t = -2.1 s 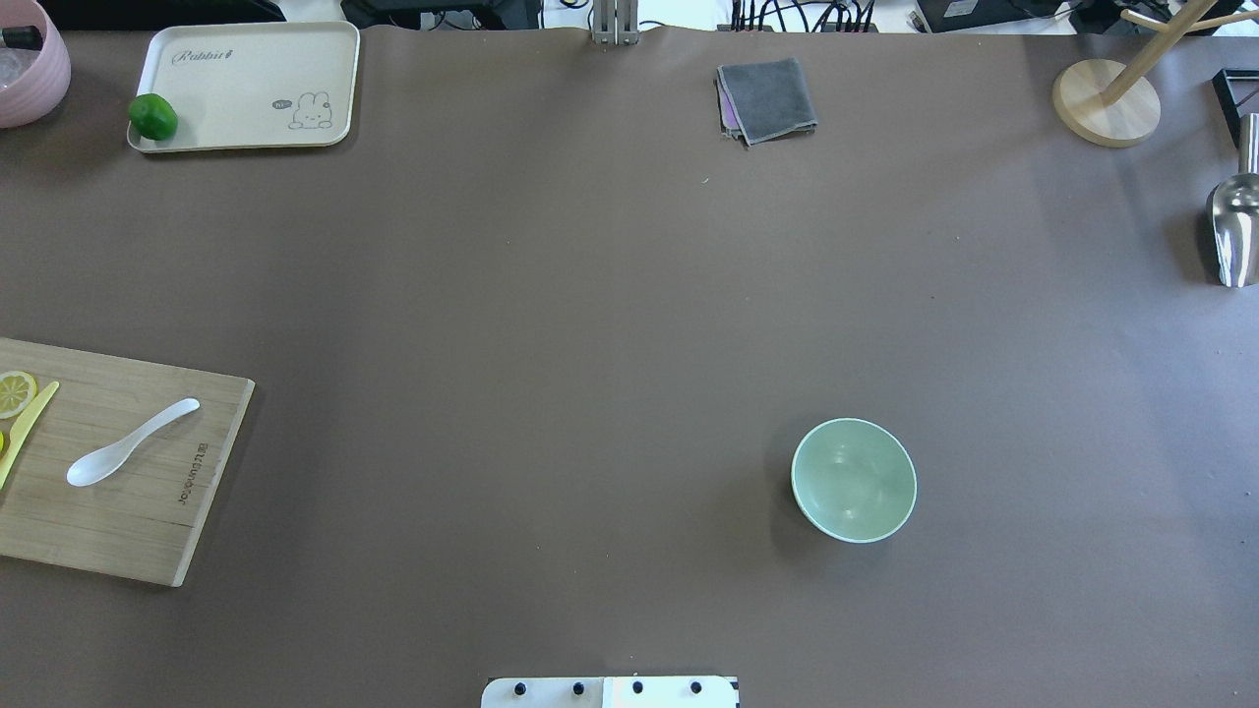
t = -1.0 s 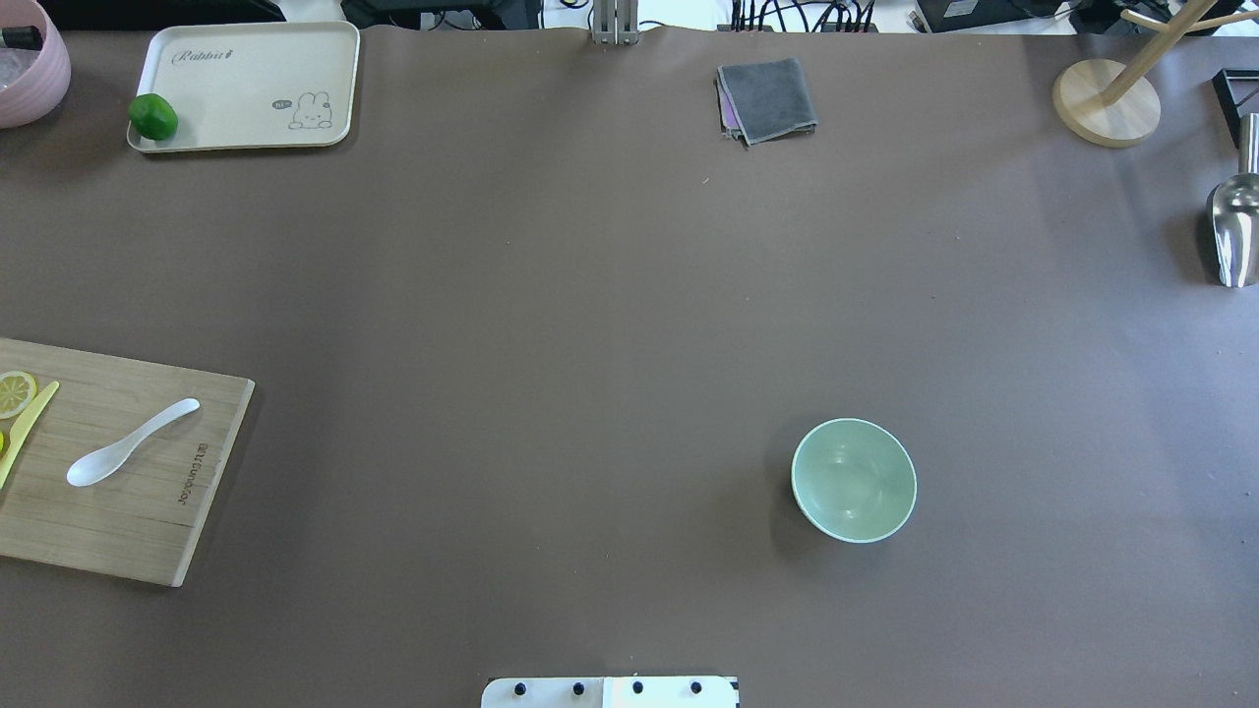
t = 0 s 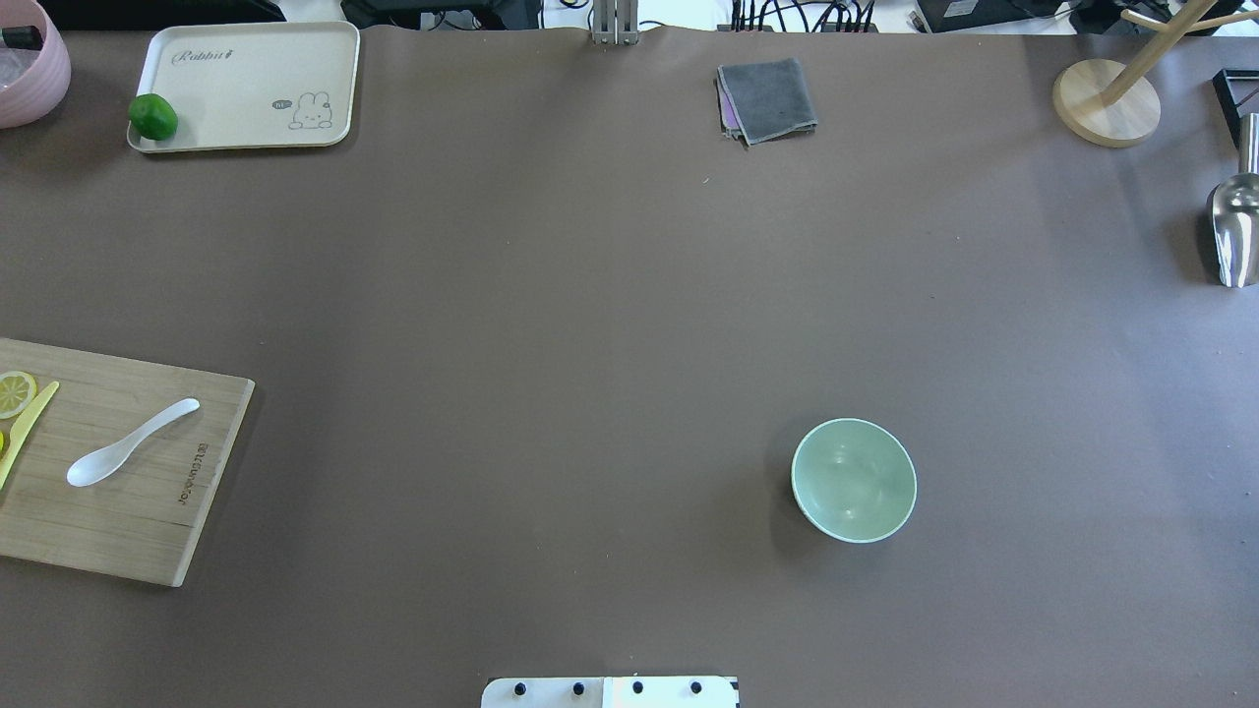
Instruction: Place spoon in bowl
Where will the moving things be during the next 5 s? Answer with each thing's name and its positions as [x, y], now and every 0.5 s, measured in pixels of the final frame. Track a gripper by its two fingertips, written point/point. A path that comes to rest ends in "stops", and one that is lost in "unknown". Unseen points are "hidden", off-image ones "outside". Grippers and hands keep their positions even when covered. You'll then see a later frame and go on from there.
robot's left gripper: outside outside outside outside outside outside outside/[53, 232] [64, 227]/[124, 262] [114, 263]/[167, 298] stops
robot's right gripper: outside outside outside outside outside outside [1202, 282]/outside [1027, 335]/[1097, 333] [941, 403]/[1012, 405] [883, 460]/[954, 457] [879, 483]/[927, 479]

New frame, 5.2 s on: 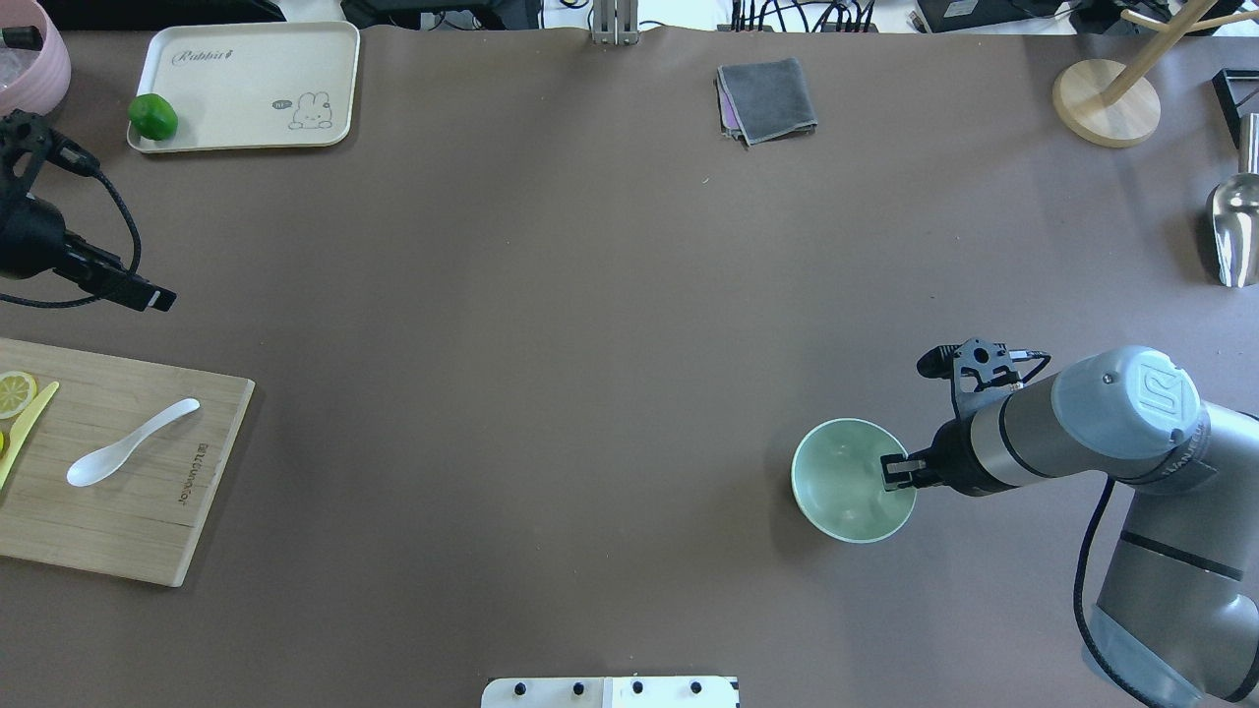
light green bowl: [854, 480] [809, 443] [741, 407] [658, 373] [598, 345] [596, 352] stops
robot's left gripper: [117, 267]/[170, 302] [116, 268]/[169, 303] [116, 271]/[168, 306] [145, 324]/[188, 365] [130, 366]/[170, 411] [123, 374]/[163, 419] [123, 379]/[163, 423] [124, 388]/[164, 433] [130, 409]/[161, 447] [141, 416]/[167, 449] [146, 417]/[170, 447]
robot's right gripper: [883, 480]/[911, 478] [868, 445]/[870, 445] [774, 410]/[777, 410] [691, 382]/[694, 382] [650, 357]/[653, 357] [648, 365]/[650, 365] [644, 373]/[655, 375] [609, 343]/[676, 359] [636, 297]/[708, 319] [658, 277]/[731, 299] [672, 272]/[744, 294]

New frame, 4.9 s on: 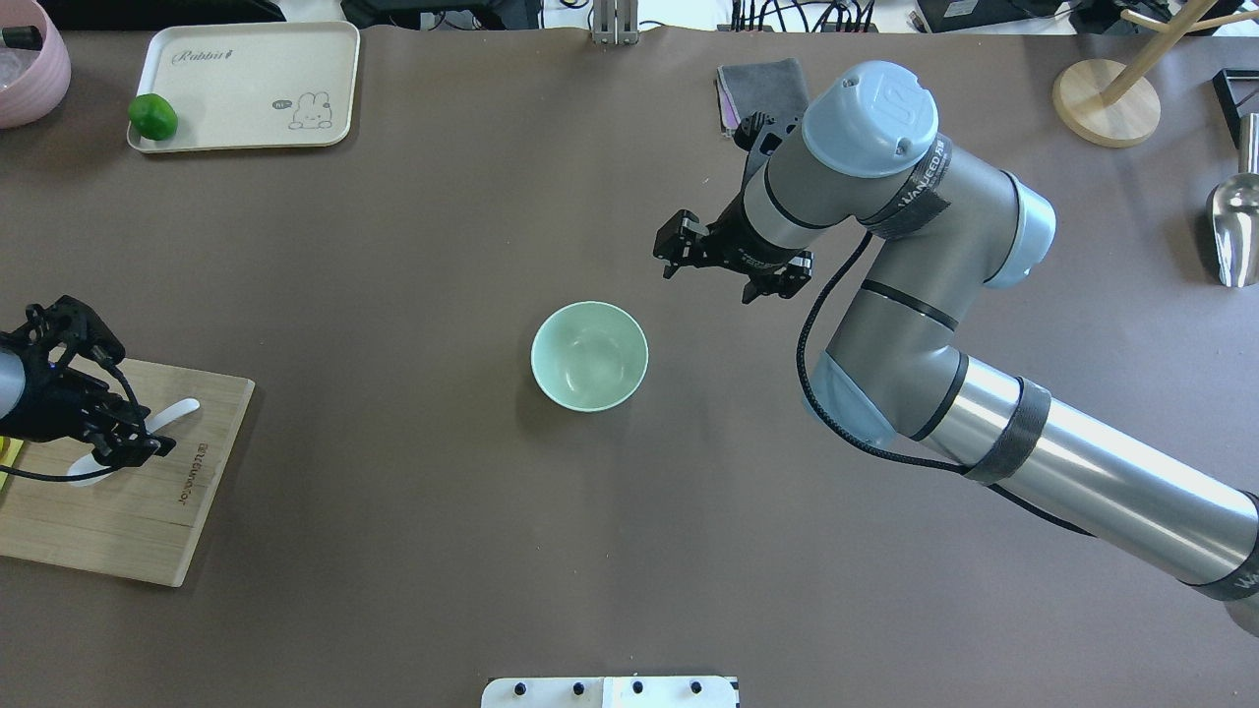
white soup spoon: [128, 444] [130, 448] [143, 442] [258, 372] [419, 318] [542, 317] [584, 326] [588, 335] stops
robot's left gripper: [146, 418]/[170, 448] [156, 426]/[166, 438] [170, 424]/[173, 427] [263, 361]/[267, 363] [438, 274]/[443, 274] [578, 270]/[582, 270] [596, 298]/[601, 298] [584, 313]/[589, 313] [494, 250]/[546, 258] [244, 170]/[306, 188] outside
robot's right gripper: [670, 272]/[742, 295] [686, 265]/[758, 287] [768, 249]/[841, 266] [930, 247]/[1003, 249] [1051, 220]/[1126, 221] [1124, 231]/[1201, 228] [1149, 243]/[1226, 238] [1156, 242]/[1234, 239] [1178, 240]/[1257, 240] [1253, 262]/outside outside

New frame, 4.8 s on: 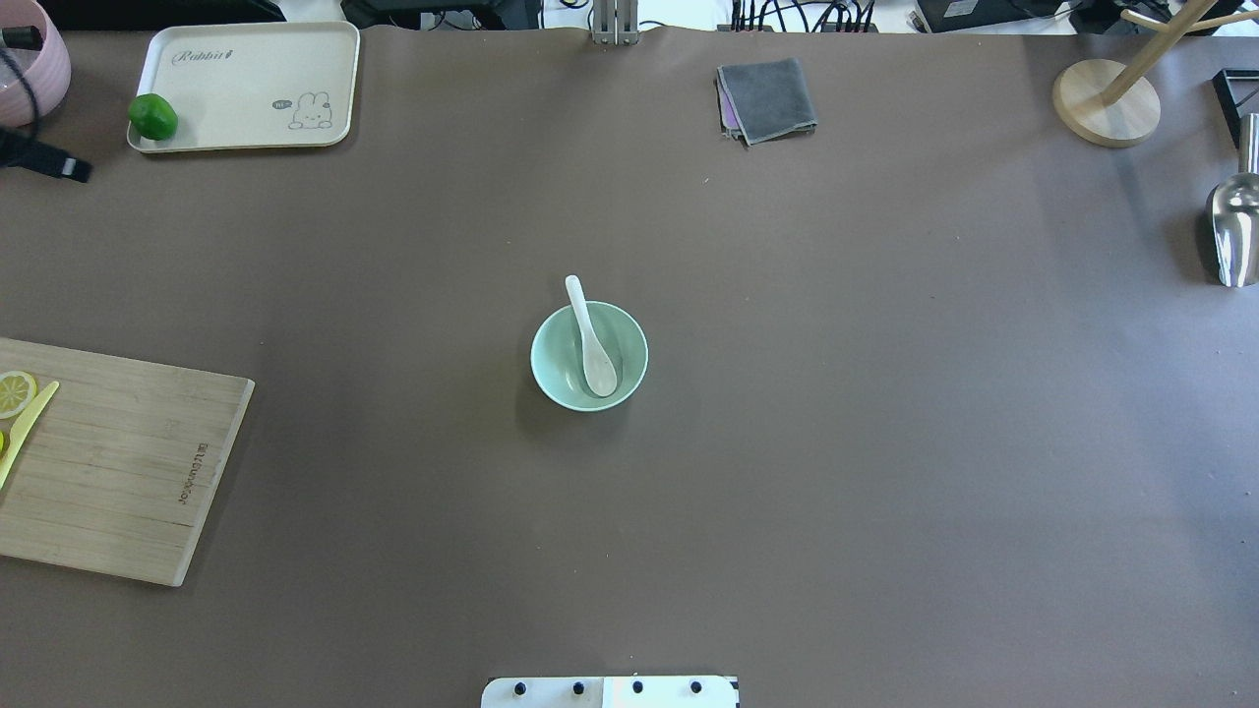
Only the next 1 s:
robot's left gripper: [12, 154]/[78, 177] outside outside

